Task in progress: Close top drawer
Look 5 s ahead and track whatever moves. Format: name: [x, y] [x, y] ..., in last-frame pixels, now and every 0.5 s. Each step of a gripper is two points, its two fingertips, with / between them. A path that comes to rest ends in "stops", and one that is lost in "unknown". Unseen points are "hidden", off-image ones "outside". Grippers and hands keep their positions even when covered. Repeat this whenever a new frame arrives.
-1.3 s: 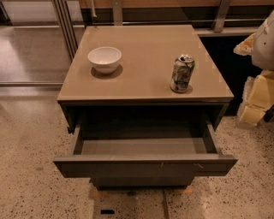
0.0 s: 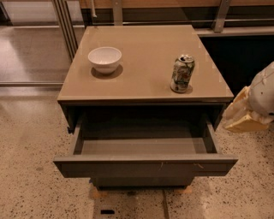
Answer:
gray top drawer: [145, 145] [145, 145] [145, 145] [145, 145] [145, 145] [145, 145] [145, 143] [145, 141] [145, 135] [144, 129] [144, 123]
robot gripper with yellow fingers: [223, 115]/[224, 127] [210, 140]/[211, 148] [197, 164]/[198, 169] [195, 168]/[197, 173] [189, 175]/[190, 180] [182, 181]/[184, 186] [182, 176]/[183, 181] [180, 169]/[181, 175] [176, 161]/[177, 166] [174, 153]/[175, 158] [174, 147]/[175, 151]

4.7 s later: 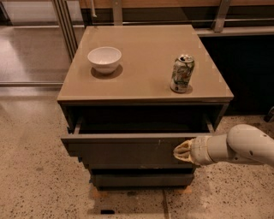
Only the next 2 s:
gray top drawer: [144, 127] [144, 121] [144, 118] stops
robot gripper with yellow fingers: [174, 151]/[174, 155] [175, 145]/[175, 149] [175, 139]/[175, 143] [174, 136]/[174, 140] [173, 136]/[173, 140]

